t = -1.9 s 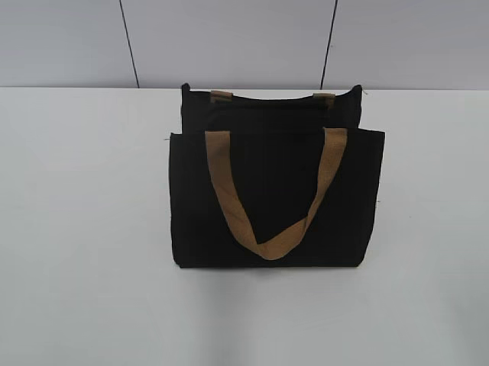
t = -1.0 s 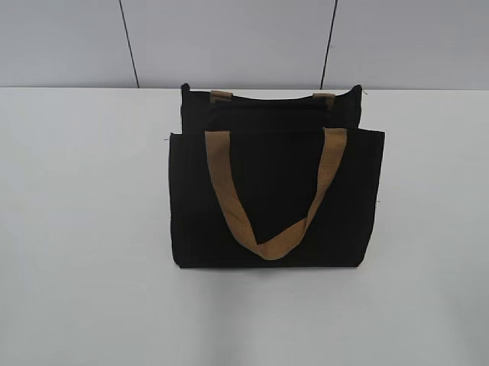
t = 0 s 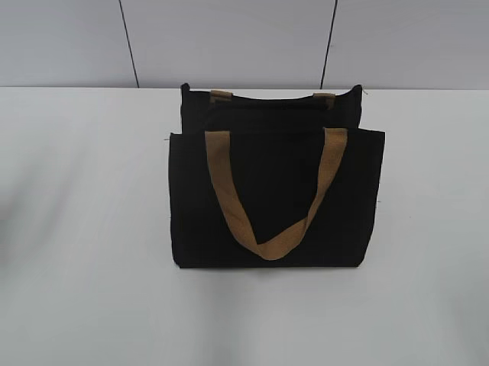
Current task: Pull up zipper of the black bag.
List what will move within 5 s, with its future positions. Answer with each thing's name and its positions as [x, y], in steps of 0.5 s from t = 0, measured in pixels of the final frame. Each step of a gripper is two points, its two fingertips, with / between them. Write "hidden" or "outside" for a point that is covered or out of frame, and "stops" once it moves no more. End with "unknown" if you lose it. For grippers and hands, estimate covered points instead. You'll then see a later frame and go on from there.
robot's left gripper: outside [107, 144]/[122, 163] [157, 169]/[164, 187] [203, 177]/[208, 192] [198, 175]/[199, 176] [169, 76]/[170, 77] [151, 69]/[152, 70] [136, 61]/[137, 62] [136, 60]/[137, 61] [136, 59]/[137, 60] [138, 54]/[139, 55]
robot's right gripper: outside outside outside outside outside outside outside [487, 108]/outside [224, 112]/[259, 86] [143, 111]/[168, 98] [140, 109]/[162, 102]

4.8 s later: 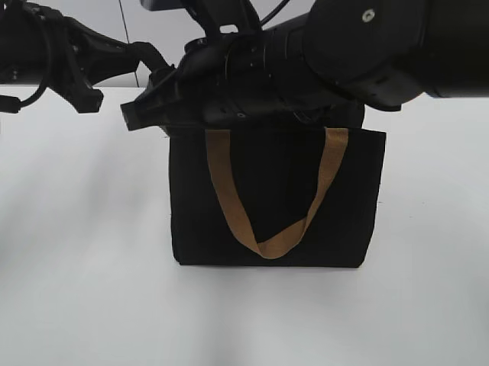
metal zipper pull with ring: hidden hidden hidden [169, 111] [187, 111] [238, 111] [288, 112] [330, 114] [337, 117] stops
robot's left gripper: [137, 59]/[137, 60] [142, 51]/[143, 52] [144, 51]/[145, 52] [142, 55]/[142, 56] [131, 84]/[132, 84] [114, 98]/[115, 98] [100, 127]/[101, 127] [99, 136]/[100, 136] [86, 147]/[102, 149] [72, 101]/[107, 104] [46, 102]/[89, 117]
robot's right gripper: [140, 109]/[162, 101] [149, 105]/[171, 99] [152, 102]/[174, 100] [158, 114]/[159, 114] [175, 98]/[175, 98] [216, 104]/[216, 104] [278, 116]/[278, 116] [347, 110]/[347, 110] [351, 111]/[370, 101] [389, 82]/[425, 64] outside

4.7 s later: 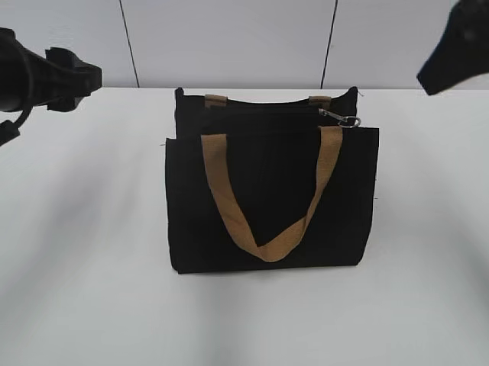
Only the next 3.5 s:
robot's left gripper: [62, 79]/[101, 84] [37, 143]/[80, 162] outside outside stops
robot's right gripper: [430, 90]/[470, 69] outside outside stops

